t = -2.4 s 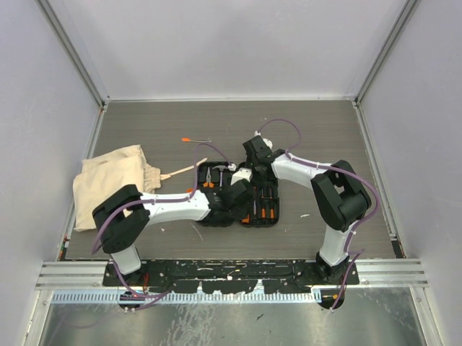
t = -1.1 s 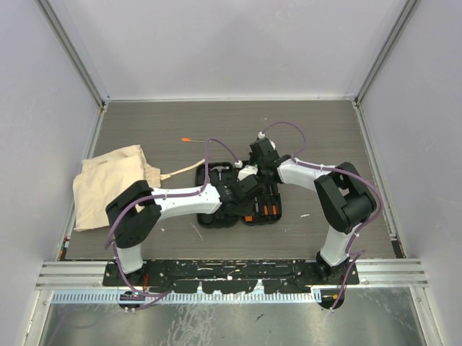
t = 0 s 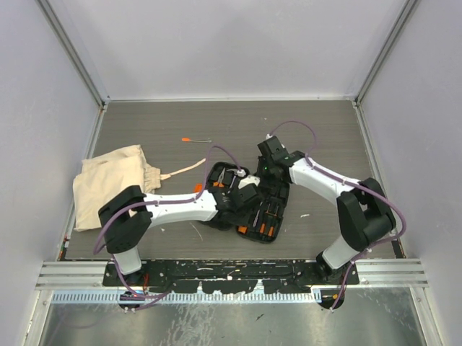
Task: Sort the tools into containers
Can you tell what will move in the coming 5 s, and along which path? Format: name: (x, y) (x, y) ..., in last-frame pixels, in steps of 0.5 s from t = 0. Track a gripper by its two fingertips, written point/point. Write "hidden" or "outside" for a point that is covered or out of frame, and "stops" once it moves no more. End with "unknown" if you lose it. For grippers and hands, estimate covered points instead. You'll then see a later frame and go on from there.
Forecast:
black tool case: (245, 202) (238, 203) (237, 203) (235, 202) (234, 202) (240, 200) (259, 195) stops
robot's left gripper: (240, 221)/(243, 222) (227, 221)/(236, 225) (227, 206)/(240, 211) (187, 186)/(201, 186) (183, 189)/(197, 190) (180, 190)/(195, 190) (175, 188)/(190, 188) (177, 173)/(192, 172) (180, 148)/(195, 144) (177, 145)/(192, 137) (179, 147)/(192, 138)
robot's right gripper: (254, 186)/(257, 187) (260, 181)/(264, 182) (264, 188)/(272, 191) (260, 204)/(269, 208) (269, 216)/(277, 219) (276, 206)/(281, 208) (296, 192)/(302, 195) (303, 171)/(311, 176) (296, 183)/(304, 188) (293, 184)/(300, 189) (292, 187)/(299, 192)

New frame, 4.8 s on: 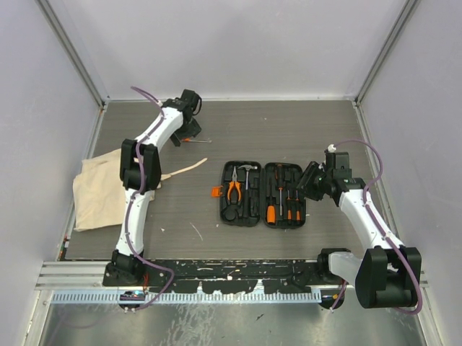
thin orange-tipped screwdriver: (196, 141) (196, 141) (196, 141) (196, 141) (196, 141) (197, 141) (195, 144) (198, 151) (202, 158) (211, 164) (240, 186)
robot's left gripper: (179, 145)/(193, 136) (182, 146)/(190, 141) (183, 148)/(189, 145) (181, 140)/(193, 132) (183, 141)/(194, 132) (183, 143)/(195, 135) (186, 141)/(190, 139) (194, 142)/(195, 142) (202, 152)/(203, 152) (206, 150)/(207, 150) (240, 176)/(242, 176)

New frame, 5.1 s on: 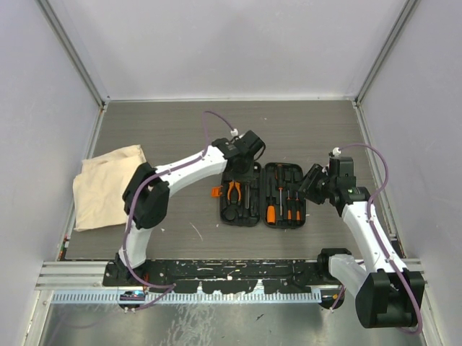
thin orange-tipped screwdriver: (247, 193) (253, 198) stops
robot's left gripper: (247, 182)/(248, 182) (253, 189)/(255, 189) (252, 189)/(258, 189) (252, 184)/(258, 185) (231, 178)/(236, 178) (208, 176)/(213, 176) (207, 178)/(211, 178) (208, 180)/(211, 180) stops
robot's right gripper: (293, 188)/(301, 193) (293, 190)/(301, 195) (293, 191)/(301, 196) (295, 189)/(302, 194) (284, 187)/(289, 189) (254, 191)/(260, 191) (254, 192)/(257, 192) (252, 193)/(256, 193) (254, 194)/(257, 194) stops

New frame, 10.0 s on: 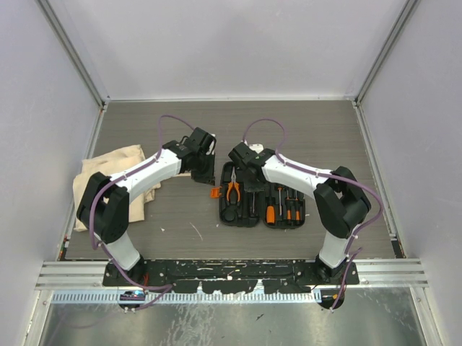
robot's left gripper: (213, 183)/(214, 183) (213, 183)/(214, 183) (213, 183)/(215, 183) (221, 178)/(224, 177) (221, 179)/(224, 179) stops

